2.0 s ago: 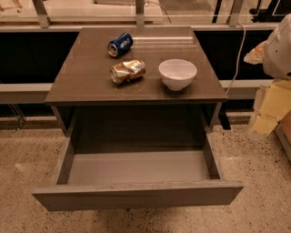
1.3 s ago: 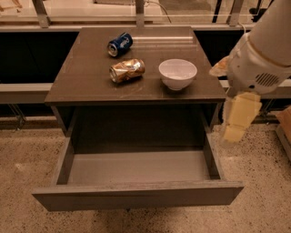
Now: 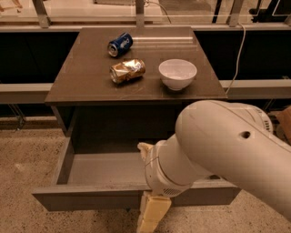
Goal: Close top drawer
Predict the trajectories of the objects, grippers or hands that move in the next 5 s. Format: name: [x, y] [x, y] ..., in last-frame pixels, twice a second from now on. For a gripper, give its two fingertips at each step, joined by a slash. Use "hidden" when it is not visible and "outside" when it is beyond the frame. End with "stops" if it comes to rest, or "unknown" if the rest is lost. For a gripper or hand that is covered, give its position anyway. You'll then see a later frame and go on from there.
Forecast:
gray top drawer: [138, 160] [138, 160] [138, 160] [138, 160] [138, 158] [138, 154] [138, 145] [138, 137] [138, 131] stops
robot gripper with yellow fingers: [138, 146]/[142, 231] [139, 148]/[140, 231] [137, 152]/[138, 226] [134, 158]/[133, 208] [132, 161]/[131, 197] [132, 156]/[131, 190] [131, 142]/[131, 173] [133, 131]/[131, 162] [135, 124]/[132, 153] [135, 121]/[131, 151] [133, 116]/[130, 148]

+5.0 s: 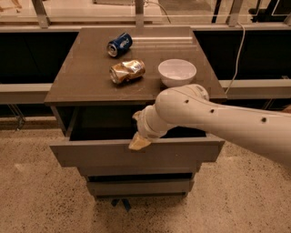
gray top drawer: [138, 130] [138, 130] [138, 130] [138, 130] [138, 130] [138, 130] [138, 130] [138, 129] [138, 125] [138, 121] [138, 119]
robot gripper with yellow fingers: [133, 116]/[130, 148] [127, 126]/[124, 187] [120, 160]/[117, 211] [120, 187]/[117, 215] [127, 193]/[127, 196] [121, 180]/[121, 182] [119, 176]/[119, 178] [117, 163]/[117, 166] [115, 156]/[115, 159] [116, 149]/[116, 152] [115, 144]/[115, 147]

